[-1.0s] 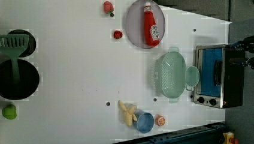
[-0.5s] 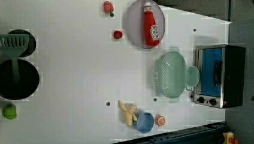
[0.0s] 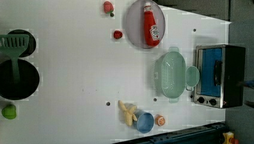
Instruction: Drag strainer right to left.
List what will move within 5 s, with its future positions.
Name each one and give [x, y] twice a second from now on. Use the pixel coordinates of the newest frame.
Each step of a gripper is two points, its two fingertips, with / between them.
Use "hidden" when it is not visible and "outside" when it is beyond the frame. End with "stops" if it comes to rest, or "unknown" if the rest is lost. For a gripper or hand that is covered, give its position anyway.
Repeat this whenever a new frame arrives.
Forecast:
green oval strainer: [171, 75] [171, 75] [171, 75] [170, 76] [167, 80] [164, 79] [153, 77] [140, 76] [127, 75] [116, 74] [101, 78]
black two-finger gripper: [237, 84]/[244, 102] [187, 82]/[195, 98] [172, 69]/[176, 85] [163, 62]/[164, 79] [153, 74]/[154, 89] [155, 72]/[156, 88] [142, 71]/[143, 88] [127, 69]/[127, 88] [113, 67]/[113, 88] [103, 65]/[103, 86] [86, 71]/[88, 91]

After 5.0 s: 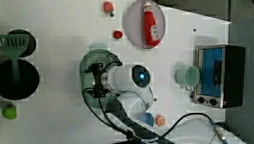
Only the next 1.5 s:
black two-finger gripper: [85, 72]/[87, 92] [81, 70]/[82, 90] [100, 66]/[106, 87] [137, 47]/[145, 70]

